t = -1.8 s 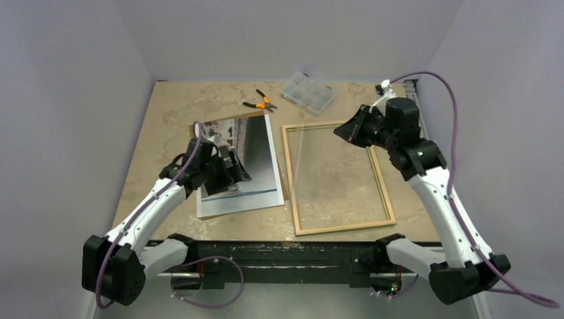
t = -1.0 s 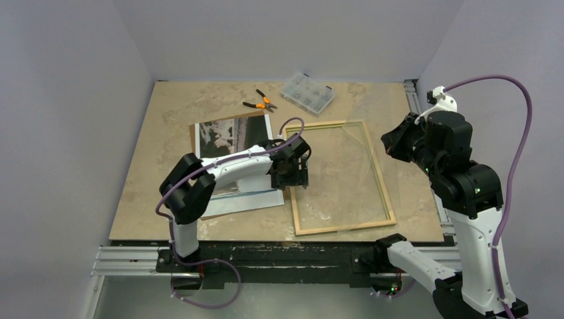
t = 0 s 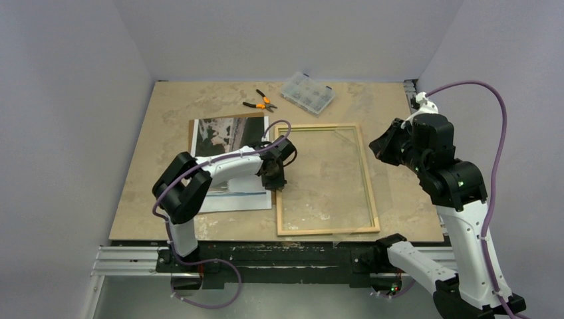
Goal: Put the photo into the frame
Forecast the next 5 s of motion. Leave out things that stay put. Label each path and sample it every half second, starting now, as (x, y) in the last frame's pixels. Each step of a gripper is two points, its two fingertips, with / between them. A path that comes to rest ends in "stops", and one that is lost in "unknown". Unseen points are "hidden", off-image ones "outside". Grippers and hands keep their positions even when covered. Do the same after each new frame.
wooden picture frame: (323, 178) (305, 183) stops
clear glass pane: (362, 177) (355, 179) (343, 177) (329, 177) (317, 176) (315, 176) (312, 177) stops
printed photo: (230, 163) (217, 163) stops
brown backing board: (228, 160) (216, 160) stops
robot's left gripper: (277, 189)/(280, 189) (257, 194)/(259, 194) (249, 187)/(268, 183) (241, 195)/(251, 192) (246, 193)/(254, 190) (251, 193)/(253, 192) (251, 193)/(252, 192) (249, 187)/(255, 186) (255, 193)/(257, 192) stops
robot's right gripper: (371, 142)/(371, 142) (367, 142)/(367, 142) (358, 141)/(358, 141) (332, 138)/(332, 138) (330, 138)/(330, 138) (329, 137)/(329, 137) (329, 143)/(329, 143) (328, 145)/(328, 145) stops

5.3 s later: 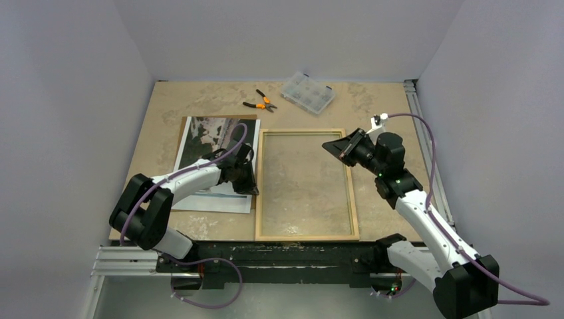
robot's right gripper: (324, 145)/(324, 145) (324, 145)/(324, 145) (327, 156)/(327, 156) (330, 160)/(330, 160) (331, 156)/(331, 156) (332, 152)/(332, 152) (331, 156)/(331, 156) (326, 162)/(331, 164) (319, 161)/(319, 161) (321, 162)/(324, 163) (314, 154)/(325, 157)

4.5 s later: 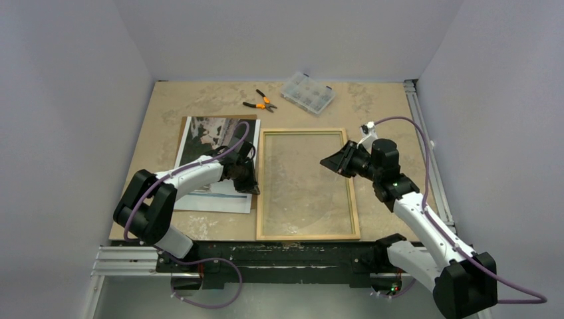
robot's right gripper: (321, 162)/(323, 162) (315, 155)/(325, 159) (315, 161)/(322, 164) (312, 150)/(323, 152) (319, 155)/(319, 155) (320, 152)/(320, 152) (319, 147)/(319, 147) (315, 144)/(315, 144) (315, 142)/(315, 142) (316, 141)/(316, 141) (318, 138)/(318, 138)

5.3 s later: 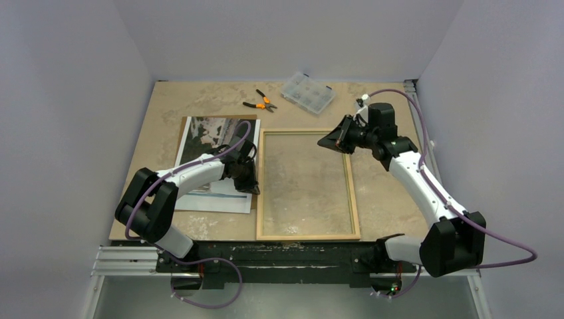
robot's right gripper: (319, 143)/(319, 143) (318, 145)/(318, 145) (318, 149)/(318, 149) (321, 153)/(321, 153) (321, 155)/(321, 155) (322, 157)/(322, 157) (324, 162)/(324, 162) (325, 165)/(325, 165) (321, 164)/(321, 164) (321, 164)/(321, 164) (320, 154)/(320, 154)

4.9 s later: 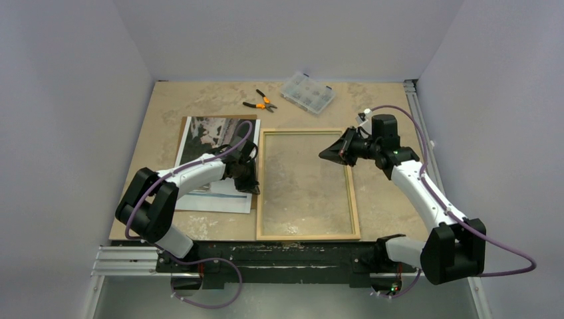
robot's right gripper: (320, 155)/(320, 155) (319, 156)/(319, 156) (318, 157)/(318, 157) (317, 161)/(317, 161) (317, 162)/(317, 162) (316, 164)/(316, 164) stops

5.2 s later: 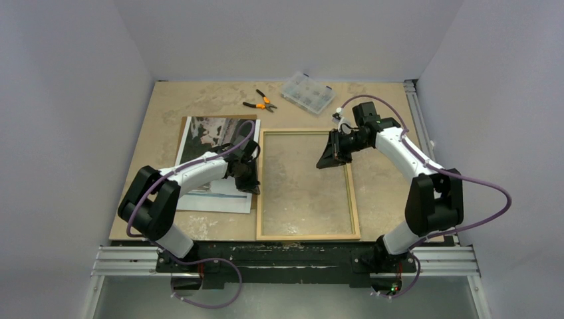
wooden picture frame: (306, 182) (306, 182) (306, 182) (306, 182) (306, 182) (306, 182) (306, 182) (306, 182) (312, 180) (324, 176) (324, 176)
clear glass pane: (305, 182) (306, 182) (306, 182) (306, 182) (306, 182) (306, 182) (306, 182) (306, 182) (312, 180) (324, 176) (324, 176)
robot's left gripper: (258, 192)/(258, 192) (258, 192)/(258, 192) (258, 193)/(258, 193) (258, 193)/(258, 193) (258, 193)/(258, 193) (258, 193)/(258, 193) (258, 192)/(258, 192) (258, 192)/(258, 192) (263, 192)/(263, 192) (277, 187)/(279, 187) (252, 185)/(267, 181)
robot's right gripper: (317, 167)/(317, 167) (311, 166)/(324, 171) (311, 172)/(327, 178) (315, 173)/(334, 178) (317, 172)/(337, 177) (318, 176)/(340, 179) (324, 179)/(347, 181) (326, 178)/(349, 180) (326, 176)/(350, 180) (327, 174)/(350, 178) (303, 179)/(326, 180)

